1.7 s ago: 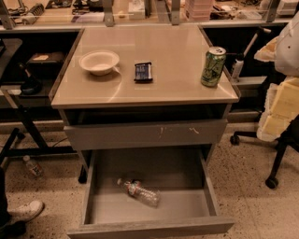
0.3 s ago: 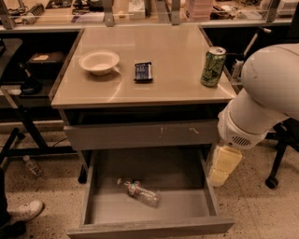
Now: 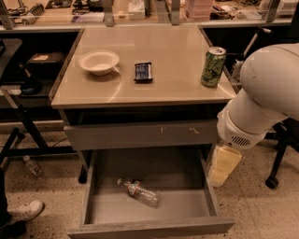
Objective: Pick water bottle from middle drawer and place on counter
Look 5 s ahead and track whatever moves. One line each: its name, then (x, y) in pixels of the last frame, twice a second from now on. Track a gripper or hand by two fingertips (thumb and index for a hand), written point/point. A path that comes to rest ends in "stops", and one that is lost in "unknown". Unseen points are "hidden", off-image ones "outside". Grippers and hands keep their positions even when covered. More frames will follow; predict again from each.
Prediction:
robot gripper with yellow fingers: (214, 185)/(212, 174) (200, 189)/(199, 177) (172, 192)/(172, 181) (170, 194)/(171, 182) (160, 197)/(161, 186) (150, 201)/(152, 189) (147, 200)/(149, 189) (143, 205)/(146, 192) (137, 208)/(142, 193) (134, 210)/(140, 194) (133, 209)/(139, 193)
human hand: outside (1, 148)/(1, 154) outside outside outside outside outside outside outside (2, 154)/(6, 171) (4, 158)/(8, 174)

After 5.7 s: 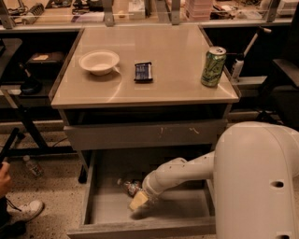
clear plastic water bottle: (140, 192) (140, 192) (139, 192) (139, 192) (139, 193) (144, 191) (149, 190) (149, 188) (153, 186) (155, 182) (159, 172)
robot gripper with yellow fingers: (132, 208)/(139, 192) (134, 203)/(140, 191) (136, 199)/(141, 191) (136, 199)/(141, 191) (136, 199)/(141, 191) (141, 198)/(146, 190) (145, 197)/(151, 188) (145, 195)/(151, 187) (148, 194)/(154, 184) (149, 190)/(156, 181) (153, 181)/(161, 170)
human hand: (6, 163)/(10, 178) (2, 163)/(6, 171) outside outside outside outside outside outside outside outside outside

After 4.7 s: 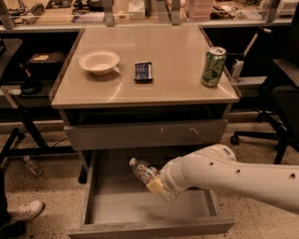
clear plastic water bottle: (156, 181) (161, 168) (166, 154) (169, 144) (171, 141) (184, 115) (198, 86) (194, 83) (189, 74) (183, 64) (180, 61)
robot gripper with yellow fingers: (150, 189)/(157, 179) (155, 176)/(162, 166) (159, 163)/(168, 152) (163, 154)/(172, 142) (164, 150)/(173, 139) (175, 124)/(186, 112) (187, 95)/(199, 83) (184, 91)/(195, 80) (179, 81)/(190, 70) (174, 71)/(184, 61) (171, 67)/(181, 57)

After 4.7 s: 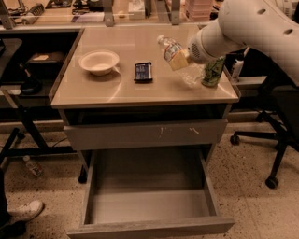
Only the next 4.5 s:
clear plastic water bottle: (181, 61) (180, 62) (178, 62) (176, 63) (174, 66) (173, 69) (173, 69) (173, 69) (175, 71) (176, 73)
robot gripper with yellow fingers: (172, 68)/(183, 57) (171, 67)/(181, 57) (169, 67)/(179, 57) (167, 68)/(177, 58) (165, 70)/(176, 61) (164, 72)/(174, 63) (164, 73)/(174, 63) (164, 73)/(174, 63) (158, 74)/(173, 61) (152, 75)/(172, 59)

